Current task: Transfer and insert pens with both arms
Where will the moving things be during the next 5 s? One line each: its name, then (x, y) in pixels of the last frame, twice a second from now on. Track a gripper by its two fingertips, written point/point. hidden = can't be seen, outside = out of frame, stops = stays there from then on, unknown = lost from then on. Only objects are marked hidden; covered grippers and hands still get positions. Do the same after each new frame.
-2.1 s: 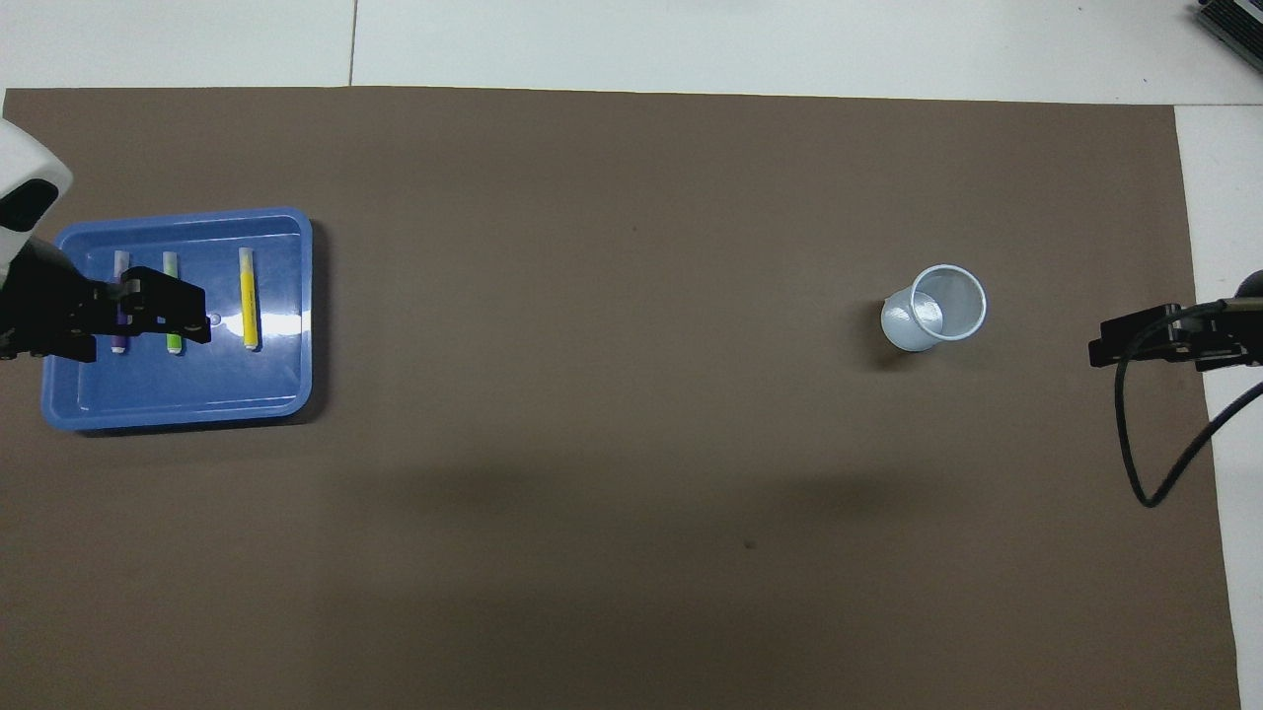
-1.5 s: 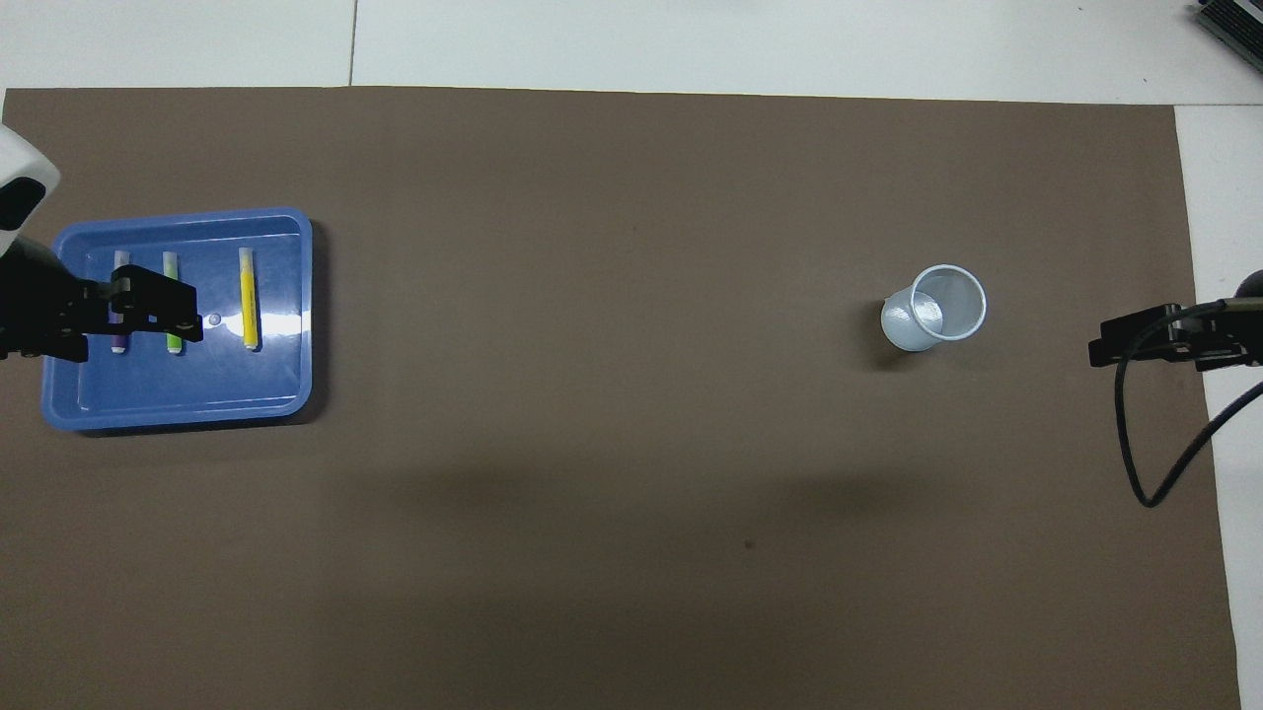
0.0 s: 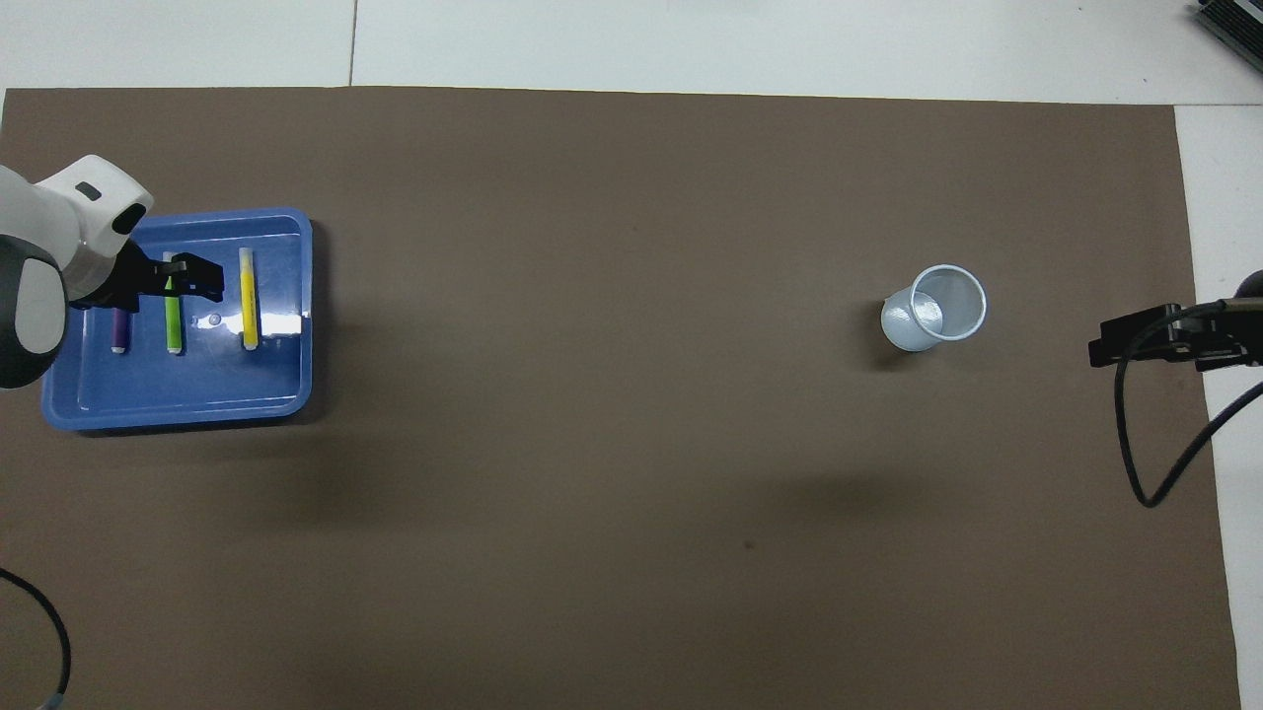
yellow pen: (249, 298) (247, 298) (245, 298) (242, 299) (237, 302) (229, 305) (263, 332) (363, 363) (474, 388) (593, 403) (742, 425)
robot's left gripper: (216, 292)/(137, 302) (262, 317)/(193, 326) (259, 321)/(216, 327) (249, 324)/(236, 326) (249, 327)/(236, 330) (237, 331)/(223, 333) (253, 352)/(239, 356) (364, 385)/(351, 392) (505, 413)/(492, 422) (662, 424)/(649, 435) (799, 470)/(785, 481)
robot's right gripper: (1197, 359)/(1097, 355) (1197, 359)/(1097, 355) (1197, 359)/(1097, 355) (1186, 364)/(1086, 360) (1179, 401)/(1080, 397) (1177, 399)/(1080, 403) (1169, 408)/(1073, 412) (1150, 421)/(1057, 425) (1041, 419)/(957, 426) (954, 423)/(887, 402) (915, 413)/(864, 372)

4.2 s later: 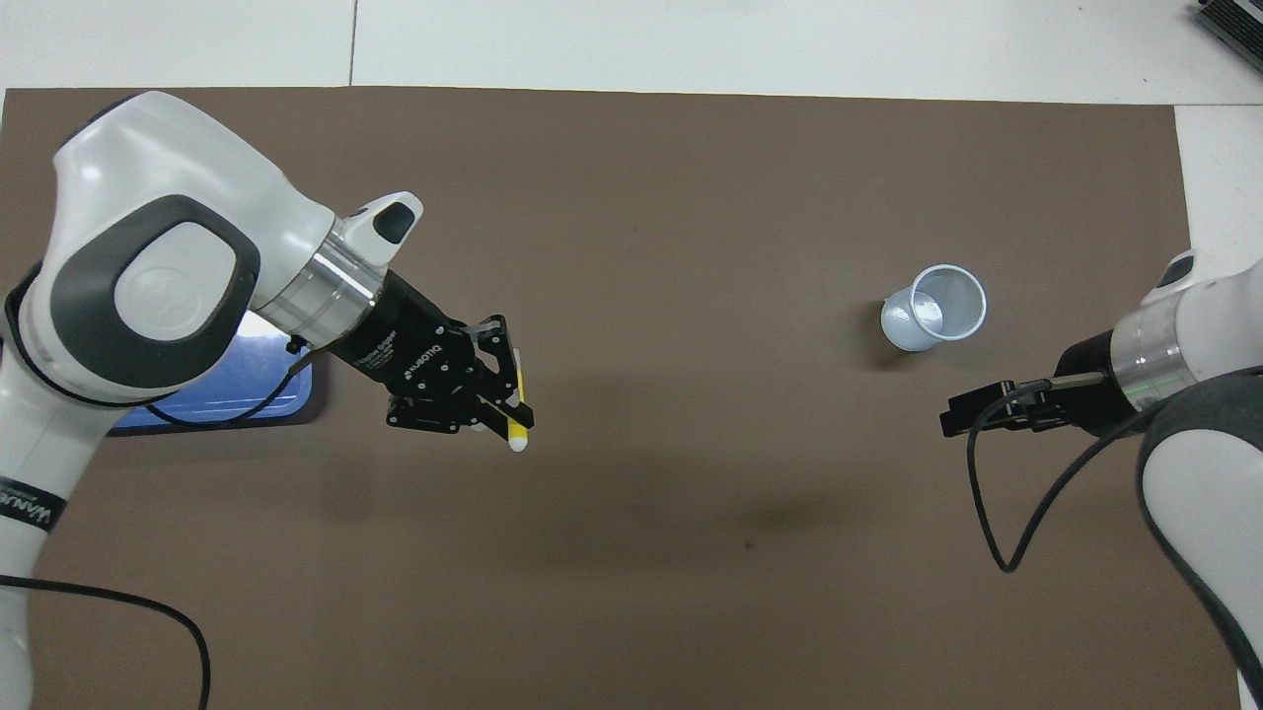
yellow pen: (513, 398) (645, 406) (800, 435) (862, 428) (861, 427) (860, 426) (860, 424) (860, 424) (879, 416) (924, 403) (965, 375)
robot's left gripper: (566, 418)/(553, 428) (726, 436)/(713, 448) (826, 454)/(812, 466) (890, 441)/(876, 453) (895, 448)/(882, 460) (893, 444)/(880, 456) (891, 444)/(878, 455) (892, 444)/(879, 455) (902, 436)/(866, 466) (804, 415)/(732, 483) (628, 328)/(565, 404)
robot's right gripper: (1008, 422)/(931, 420) (926, 423)/(865, 392) (908, 404)/(858, 364) (871, 417)/(815, 383) (875, 427)/(824, 396) (860, 428)/(829, 409) (852, 425)/(833, 414) (852, 423)/(840, 416) (870, 416)/(859, 409) (910, 403)/(900, 395) (965, 378)/(958, 369)

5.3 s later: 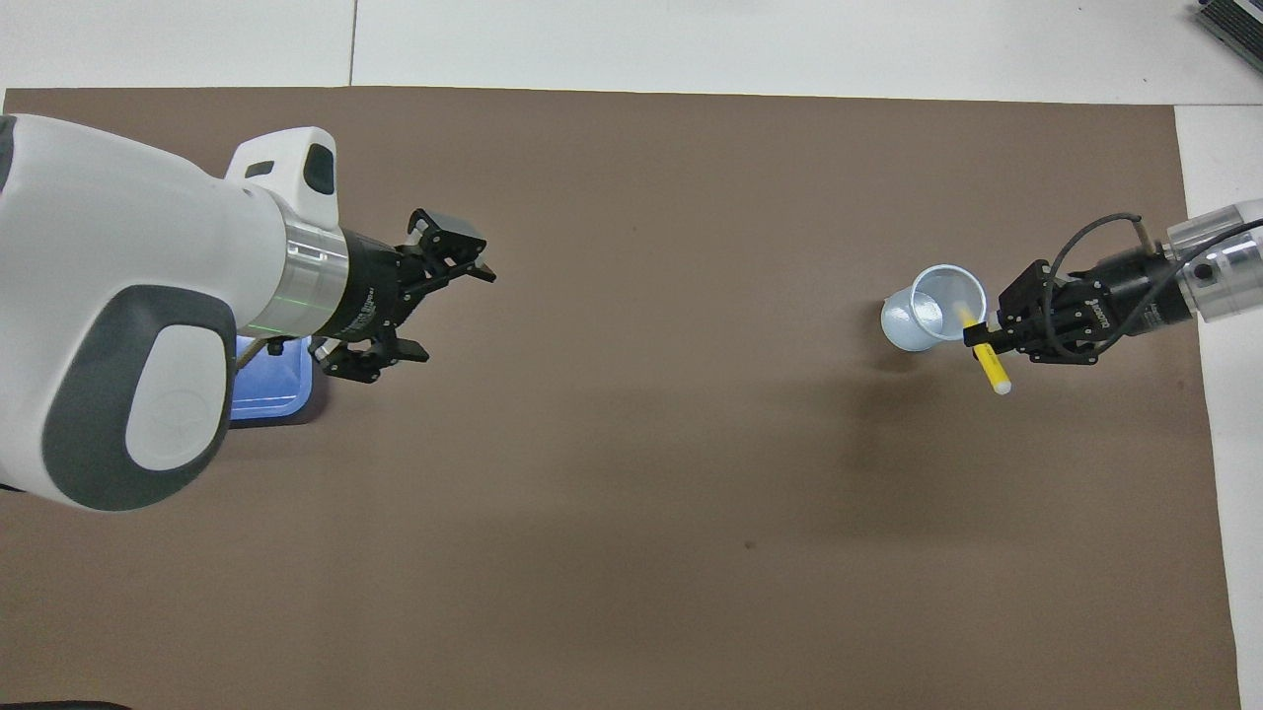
yellow pen: (981, 345) (979, 353) (974, 337) (962, 325) (967, 320) (930, 317) stops
robot's left gripper: (487, 273)/(428, 347) (298, 271)/(219, 321) (251, 286)/(166, 311) (217, 295)/(132, 298) (183, 302)/(103, 304) (196, 295)/(120, 297) (204, 285)/(137, 287) (197, 291)/(140, 294) (197, 291)/(157, 293) (179, 290)/(164, 291) (179, 292)/(165, 294)
robot's right gripper: (971, 350)/(964, 341) (967, 363)/(961, 353) (969, 343)/(962, 332) (955, 334)/(948, 323) (959, 328)/(952, 317) (967, 329)/(951, 302) (971, 321)/(950, 287) (1003, 320)/(965, 290) (1073, 332)/(1016, 317) (1120, 352)/(1051, 342) (1117, 371)/(1032, 368)

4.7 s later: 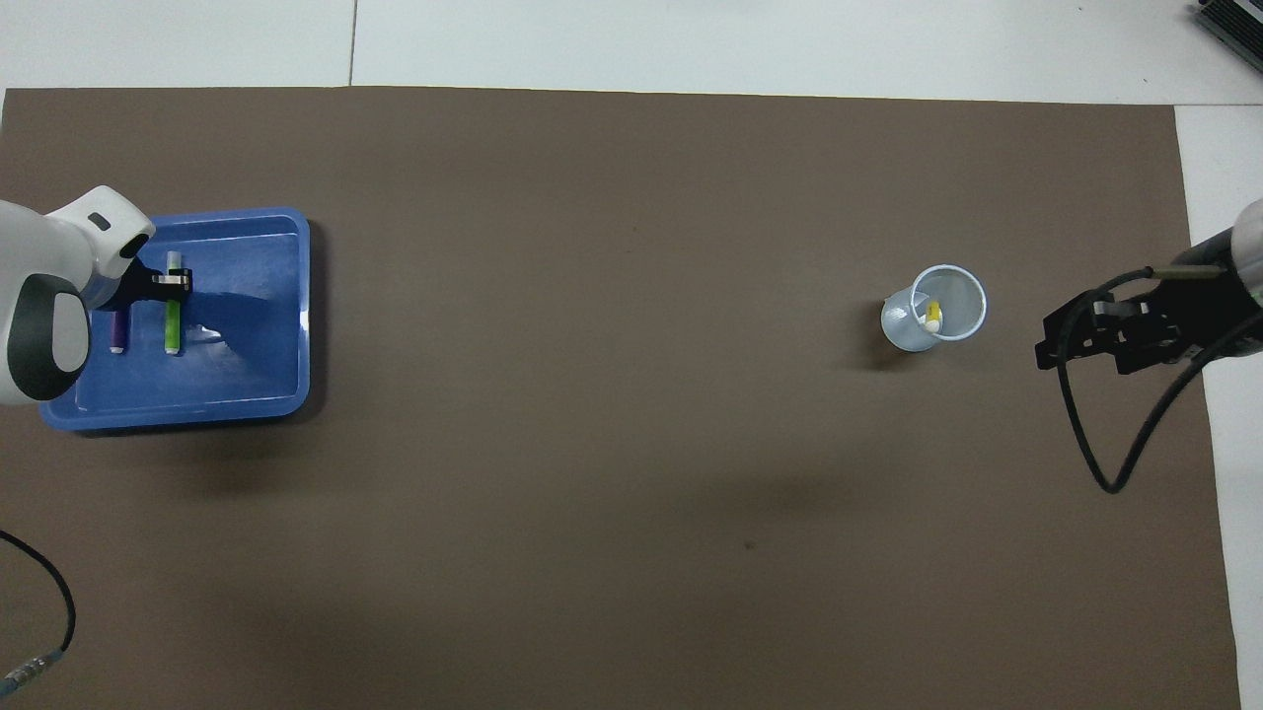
green pen: (174, 302) (174, 304) (198, 291) (217, 285) (321, 266) (476, 253) (554, 256) (696, 309) (769, 339) (781, 345) (780, 343)
robot's left gripper: (178, 291)/(165, 291) (191, 291)/(178, 293) (205, 275)/(192, 279) (209, 268)/(197, 277) (317, 250)/(310, 264) (463, 241)/(462, 258) (604, 266)/(606, 284) (693, 314)/(696, 332) (750, 329)/(752, 347) stops
robot's right gripper: (1118, 361)/(1044, 357) (1132, 379)/(1041, 376) (1145, 398)/(1049, 394) (1135, 415)/(1048, 403) (1086, 431)/(1006, 413) (1042, 407)/(973, 369) (909, 374)/(847, 321) (893, 356)/(838, 314) (842, 359)/(787, 323) (836, 362)/(788, 327) (839, 360)/(800, 328)

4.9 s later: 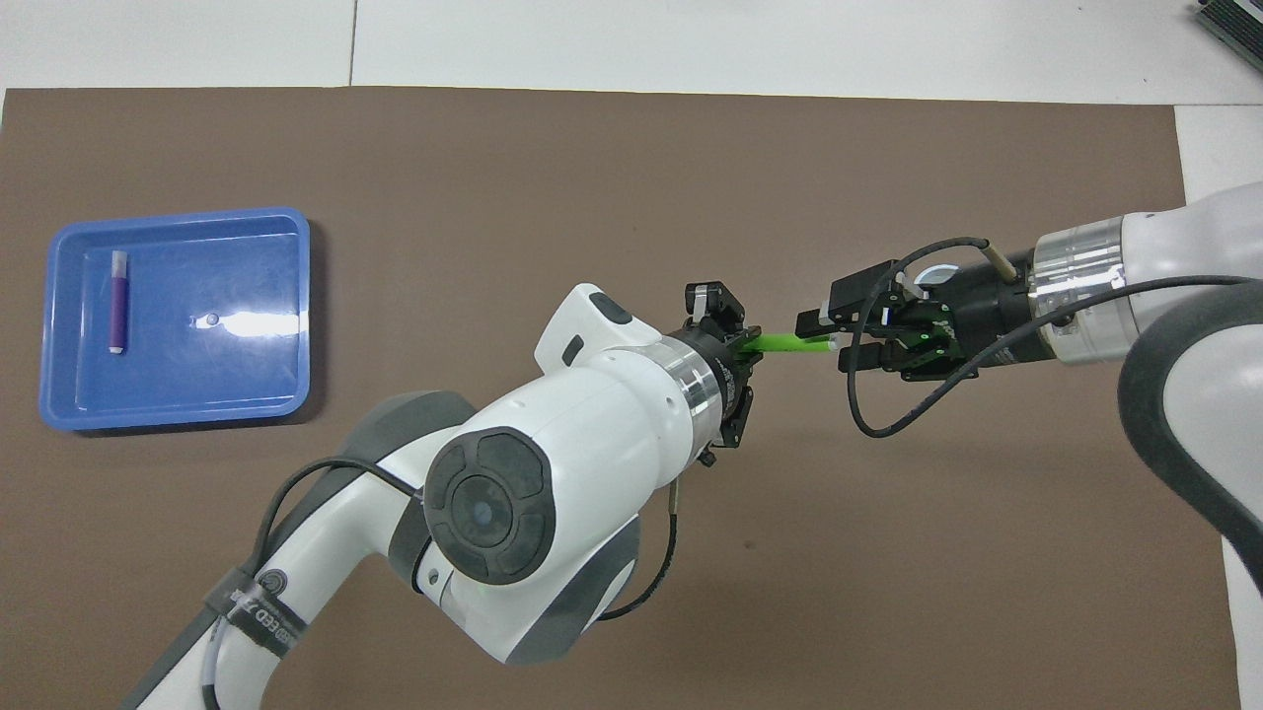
green pen: (780, 343) (780, 341) (780, 343) (780, 343) (780, 340) (789, 326) (819, 317) (914, 329) (990, 333) (979, 322) (960, 310)
robot's left gripper: (751, 330)/(753, 348) (751, 328)/(753, 346) (751, 329)/(753, 347) (750, 329)/(752, 347) (750, 326)/(753, 344) (749, 307)/(755, 371) (722, 324)/(722, 401) (583, 282)/(572, 360) (441, 235)/(424, 326) (344, 233)/(310, 318) (227, 230)/(174, 303)
robot's right gripper: (840, 359)/(801, 328) (825, 353)/(798, 331) (819, 349)/(798, 332) (805, 346)/(792, 336) (805, 343)/(792, 333) (813, 328)/(801, 319) (853, 316)/(839, 309) (931, 327)/(915, 326) (1034, 325)/(1018, 327) (1018, 297)/(1002, 301) (1008, 295)/(992, 298)

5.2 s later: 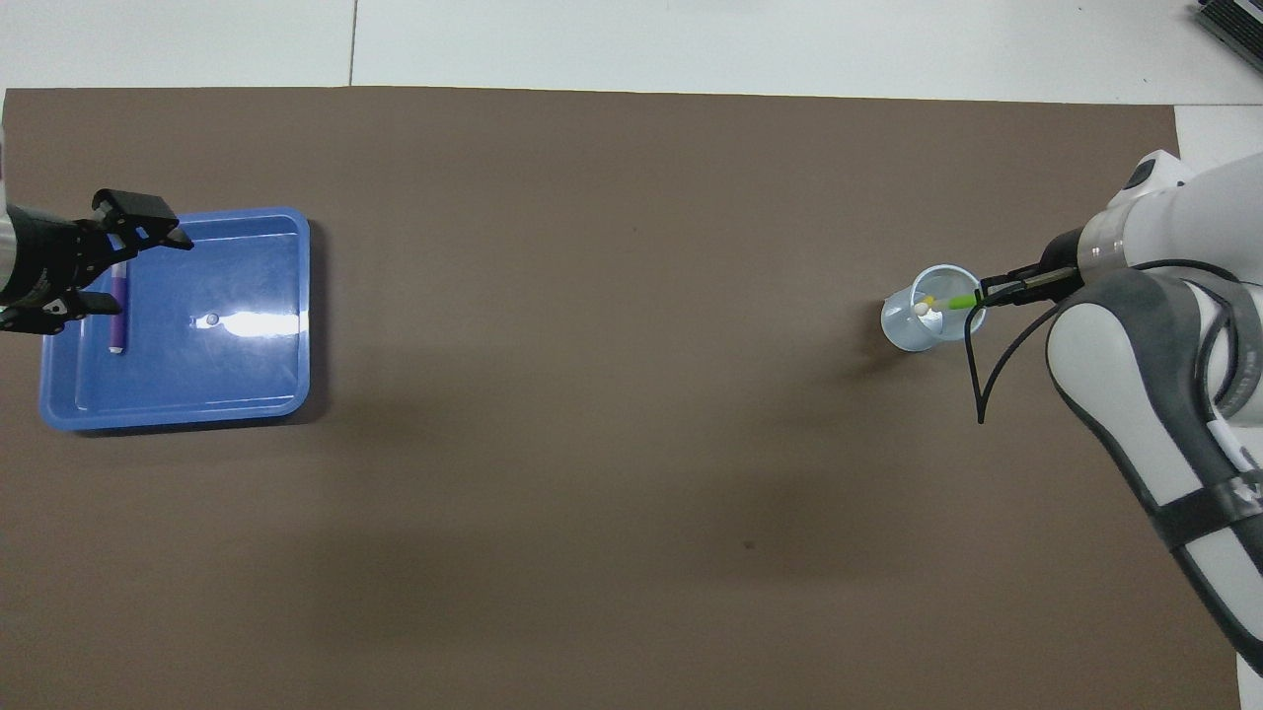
purple pen: (118, 302) (118, 302) (118, 302) (118, 302) (118, 302) (117, 302) (126, 300) (136, 301) (170, 291) (201, 280) (229, 269)
robot's left gripper: (182, 239)/(116, 300) (101, 271)/(9, 292) (98, 278)/(8, 280) (143, 286)/(67, 287) (153, 290)/(79, 292) (162, 298)/(99, 300) (156, 298)/(119, 301) (142, 300)/(128, 301) (182, 292)/(169, 295) (181, 276)/(169, 280) (232, 257)/(220, 264)
robot's right gripper: (996, 295)/(982, 298) (1004, 299)/(965, 306) (1069, 307)/(1011, 317) (1154, 350)/(1064, 367) (1164, 366)/(1069, 378) (1173, 363)/(1076, 376) stops

